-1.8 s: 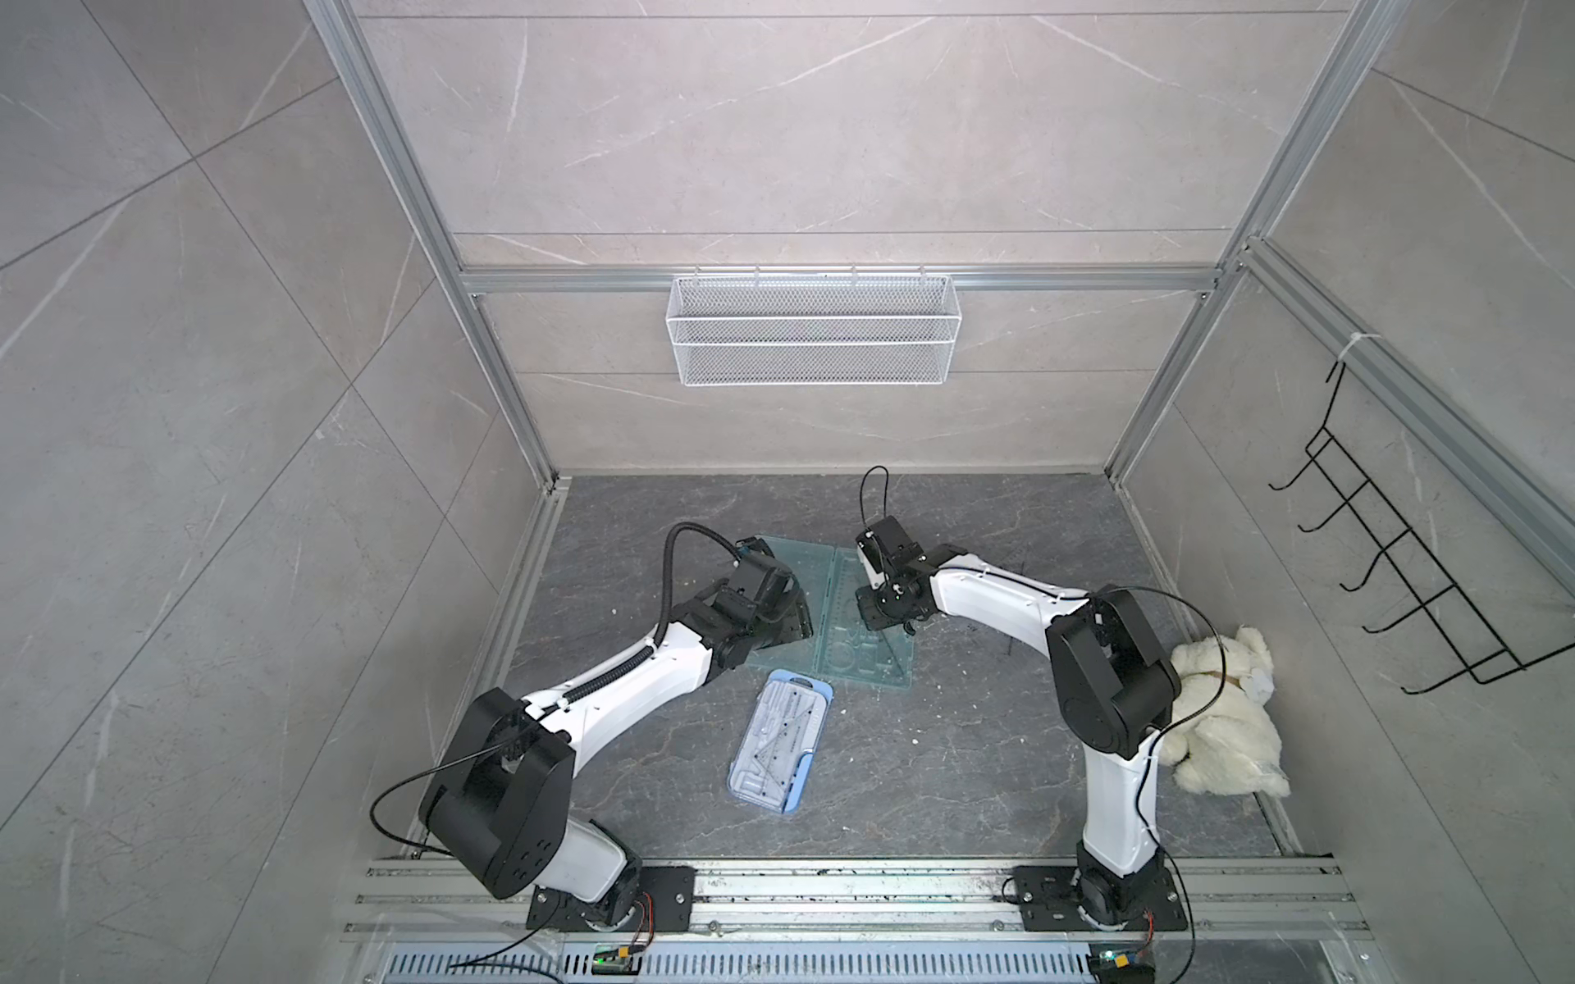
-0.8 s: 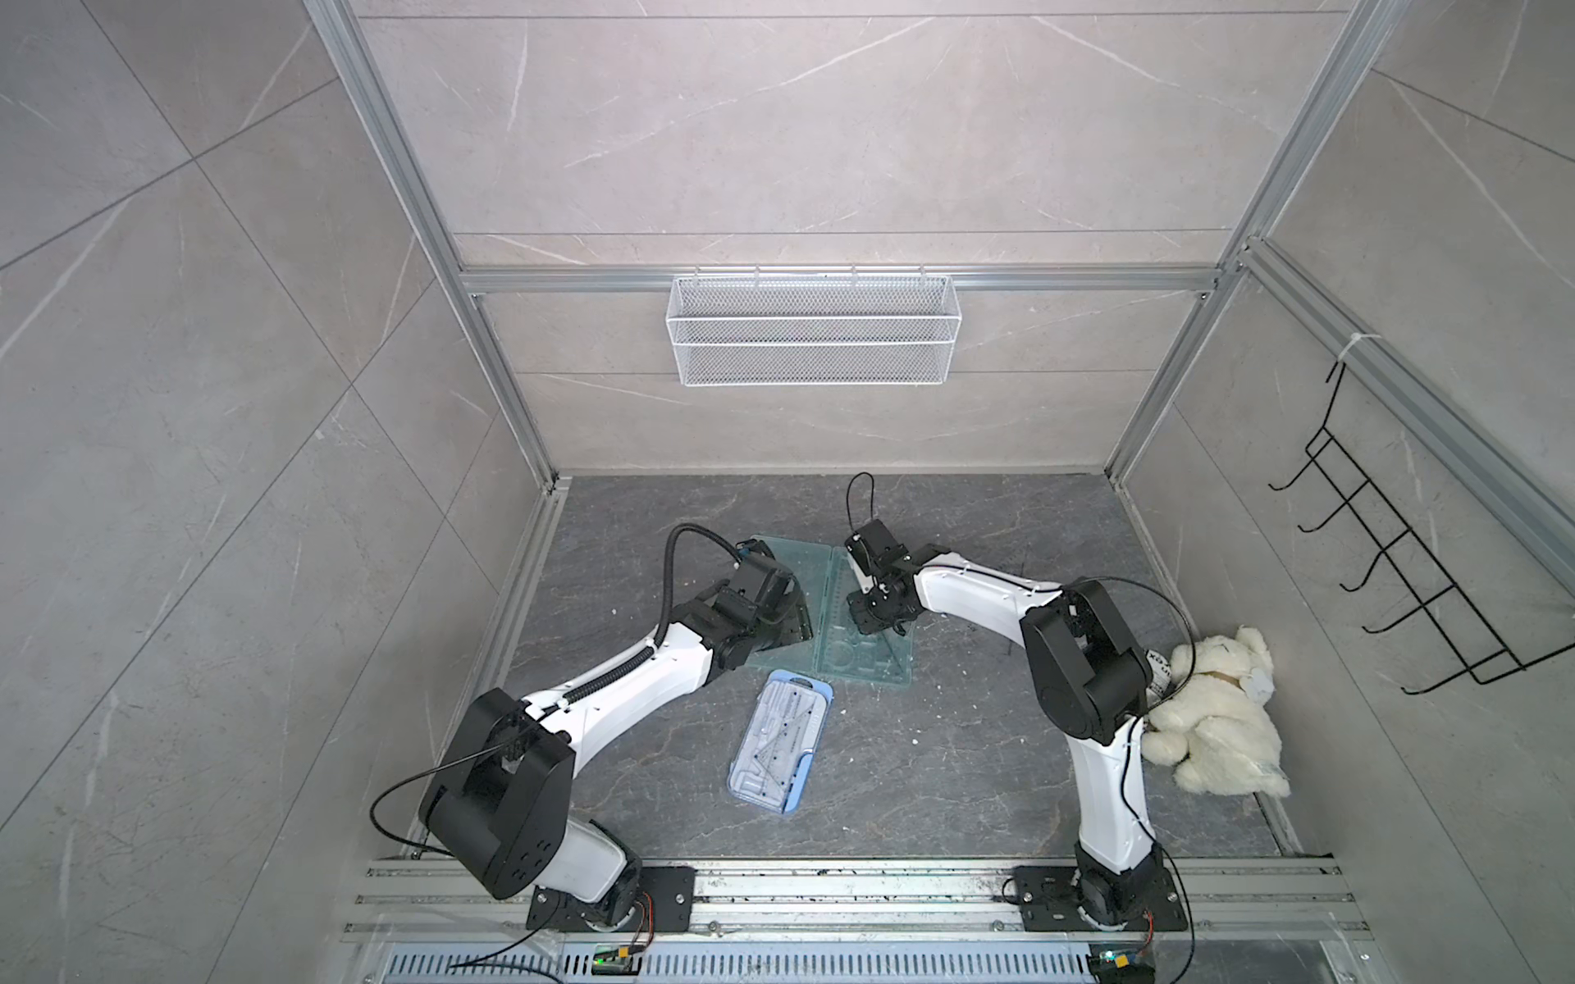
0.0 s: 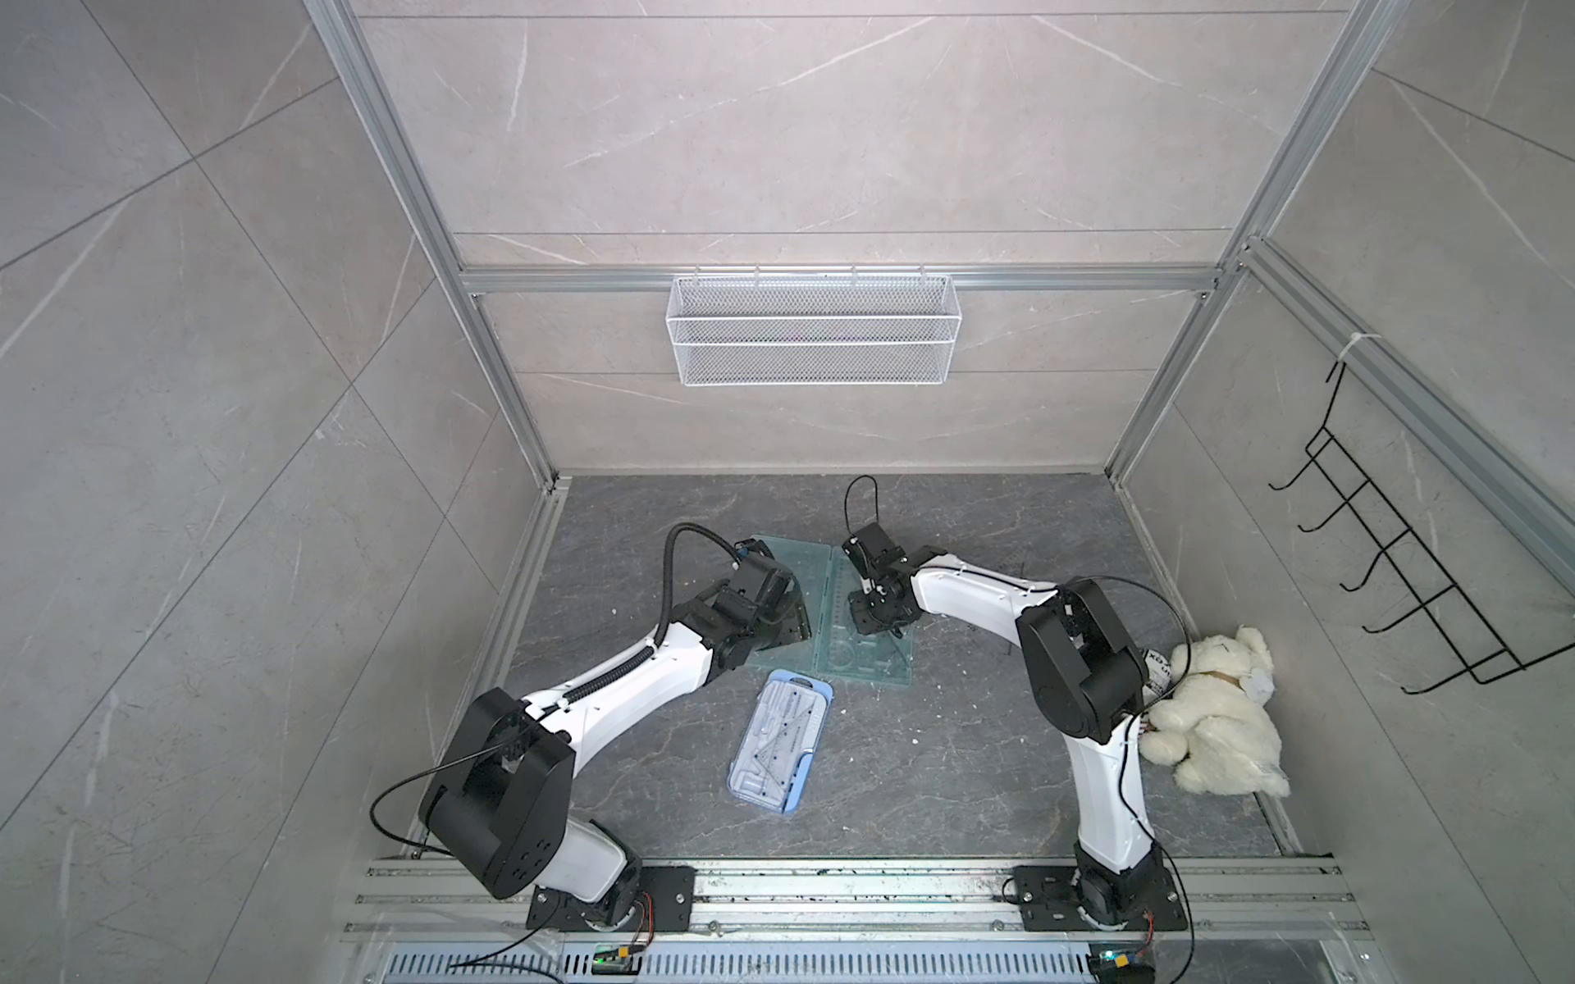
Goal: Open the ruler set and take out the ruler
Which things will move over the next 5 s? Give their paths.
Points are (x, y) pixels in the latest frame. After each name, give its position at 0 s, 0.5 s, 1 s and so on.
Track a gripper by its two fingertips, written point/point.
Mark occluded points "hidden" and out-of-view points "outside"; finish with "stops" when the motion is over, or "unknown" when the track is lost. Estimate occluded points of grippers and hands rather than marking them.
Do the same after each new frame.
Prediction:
clear straight ruler: (871, 622) (872, 621) (874, 619) (886, 613) (977, 578) (1051, 610) (1080, 633) (1097, 646) stops
left gripper: (807, 637)/(802, 608) (808, 637)/(803, 608) (810, 637)/(805, 608) (810, 637)/(805, 608) (851, 610)/(851, 576) (871, 615)/(874, 578) (873, 617)/(875, 580) (874, 617)/(876, 581) (872, 619)/(874, 583) (814, 600)/(807, 565) (774, 608)/(763, 576)
right gripper: (856, 630)/(866, 632) (858, 628)/(866, 630) (862, 624)/(869, 626) (871, 610)/(879, 613) (965, 566)/(972, 568) (1036, 585)/(1043, 590) (1059, 606)/(1066, 611) (1072, 619)/(1080, 624) (1073, 620)/(1086, 631) (1012, 598)/(1029, 609) (936, 636)/(952, 645)

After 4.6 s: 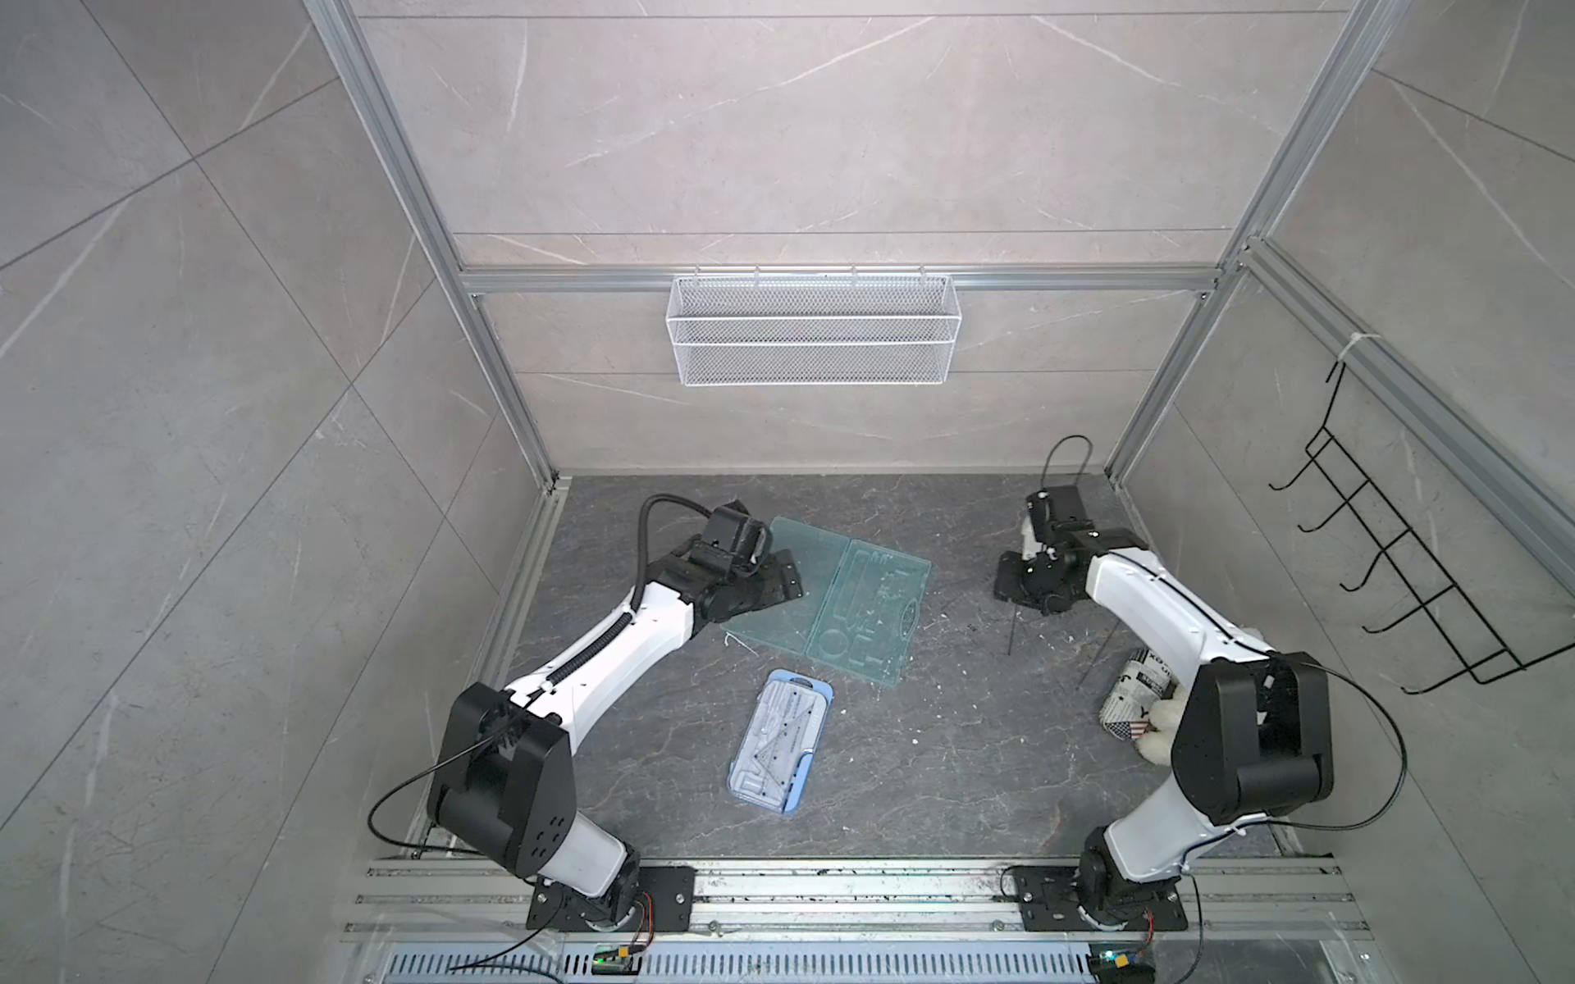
left gripper: (800, 595)/(790, 561) (768, 611)/(757, 580) (774, 657)/(765, 625) (802, 731)/(804, 697) (801, 761)/(805, 730) (775, 741)/(776, 713) (751, 727)/(748, 704) (738, 732)/(737, 708) (737, 754)/(742, 729) (736, 768)/(739, 741) (744, 738)/(742, 713)
right gripper: (997, 593)/(1014, 603) (921, 647)/(937, 655) (869, 696)/(886, 702) (867, 737)/(882, 748) (831, 785)/(846, 799) (826, 782)/(837, 796) (819, 775)/(828, 790) (808, 760)/(815, 774) (796, 738)/(803, 753) (789, 723)/(796, 738) (801, 733)/(811, 747)

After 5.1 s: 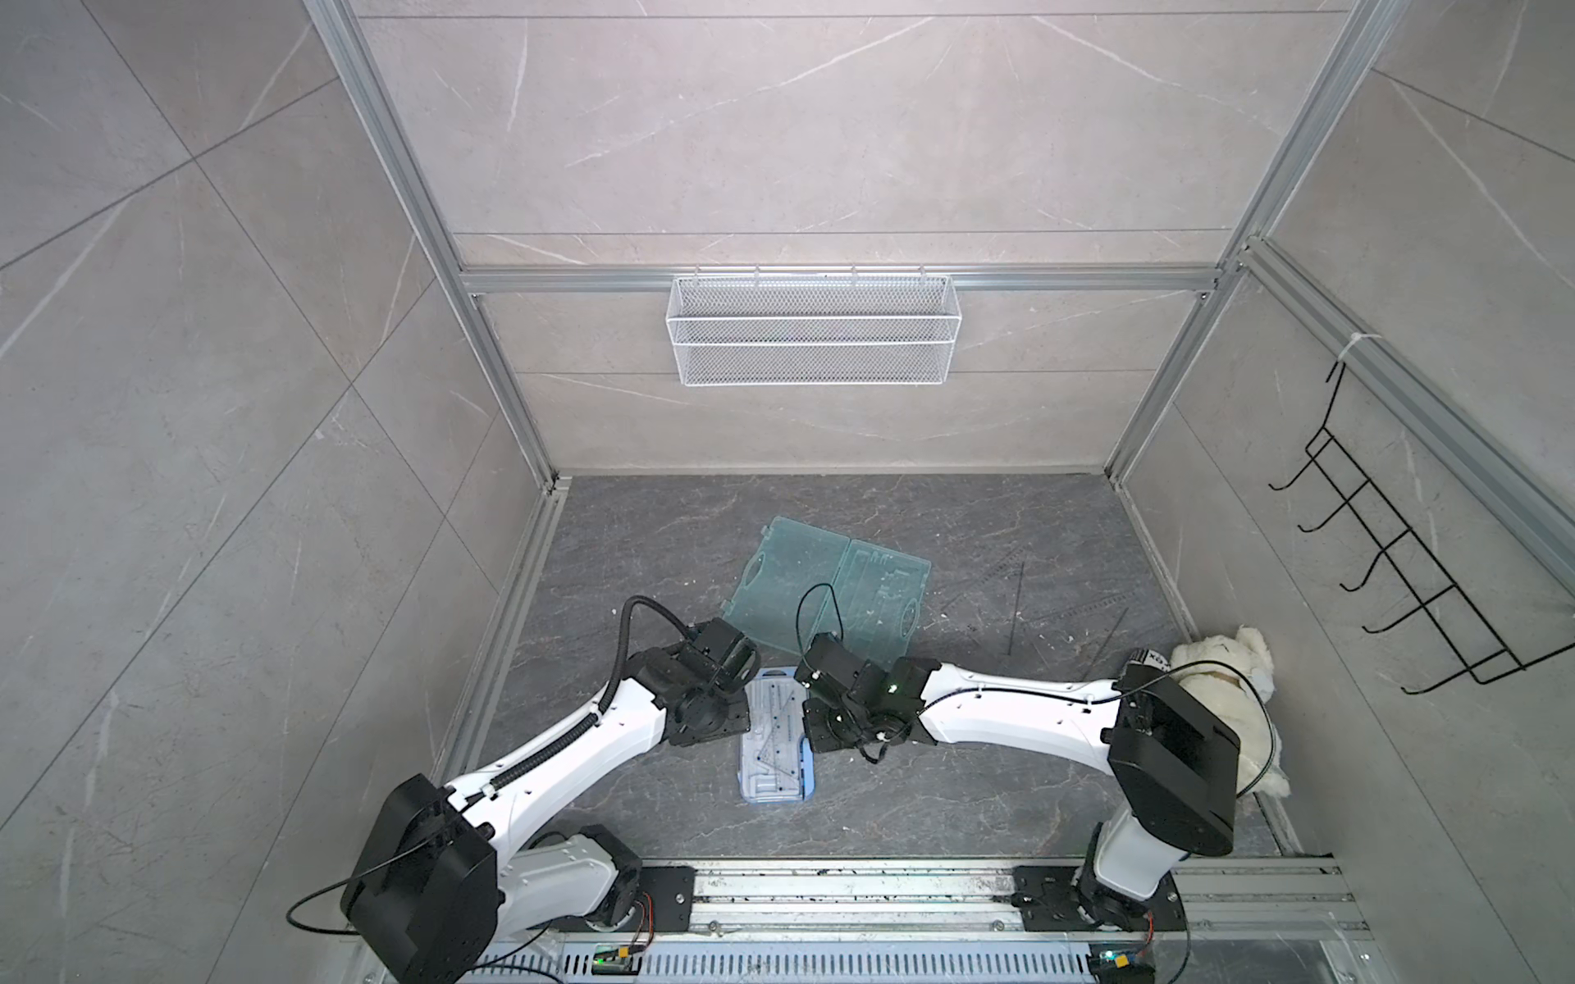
right gripper: (805, 736)/(815, 750) (795, 765)/(805, 782) stops

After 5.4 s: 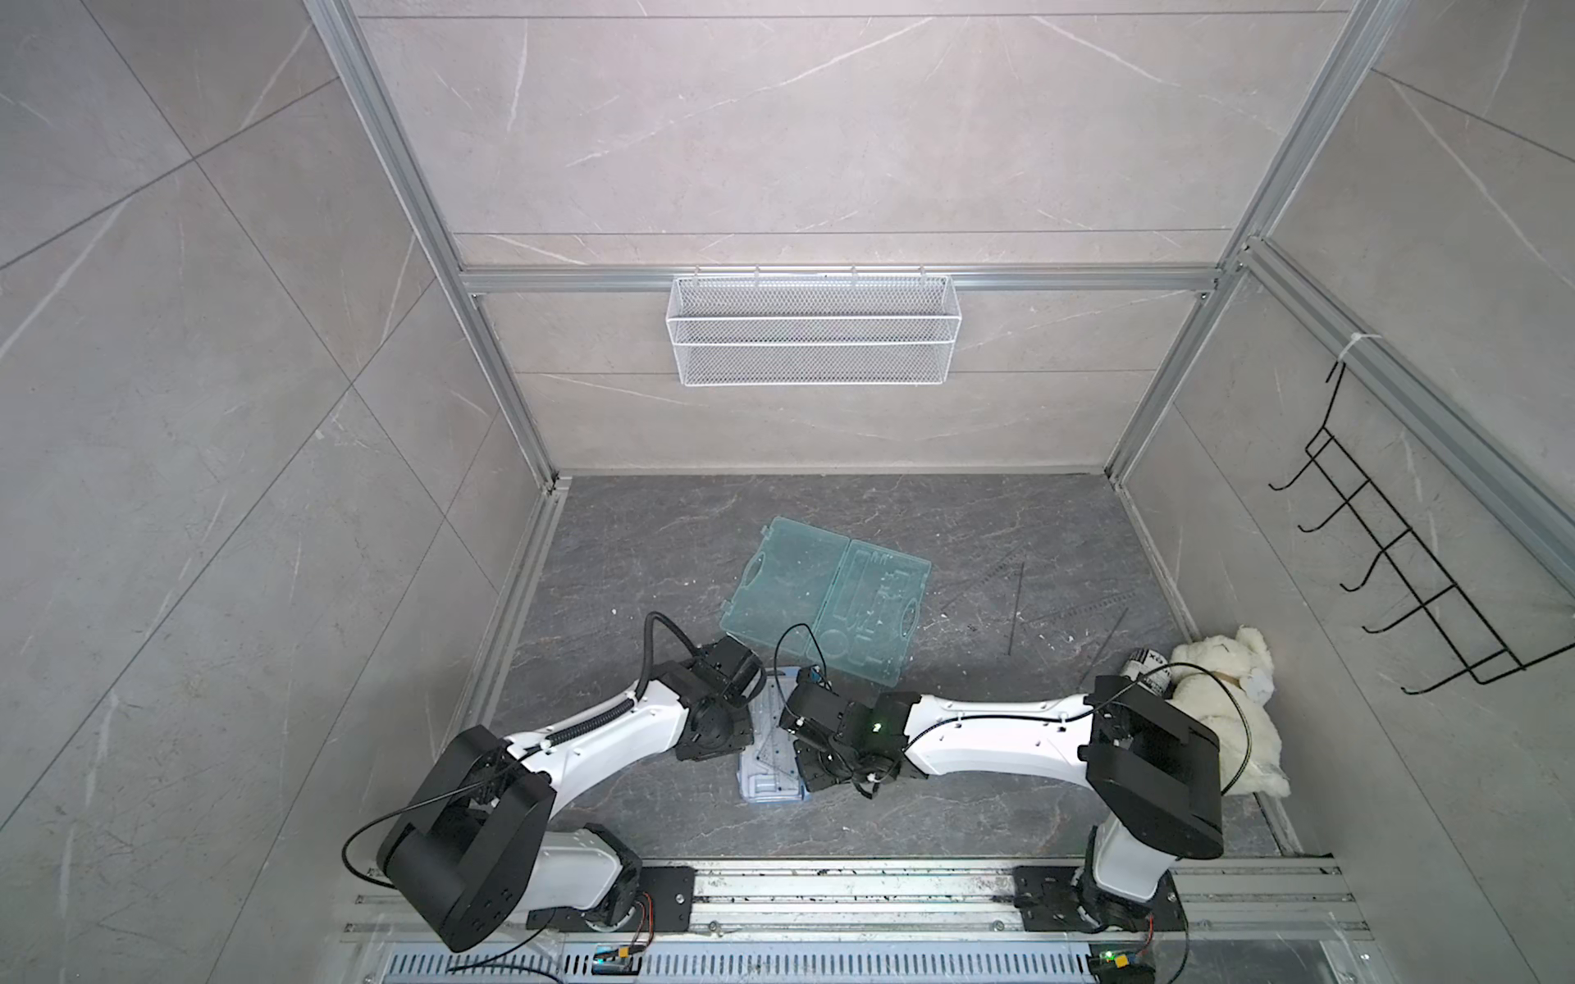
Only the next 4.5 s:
right gripper: (800, 772)/(810, 790) (800, 772)/(810, 790) (797, 772)/(807, 790) (795, 772)/(805, 790) (794, 772)/(803, 790) (797, 769)/(807, 786) (810, 763)/(820, 779) (822, 763)/(832, 778) (807, 740)/(818, 754) (785, 711)/(797, 726)

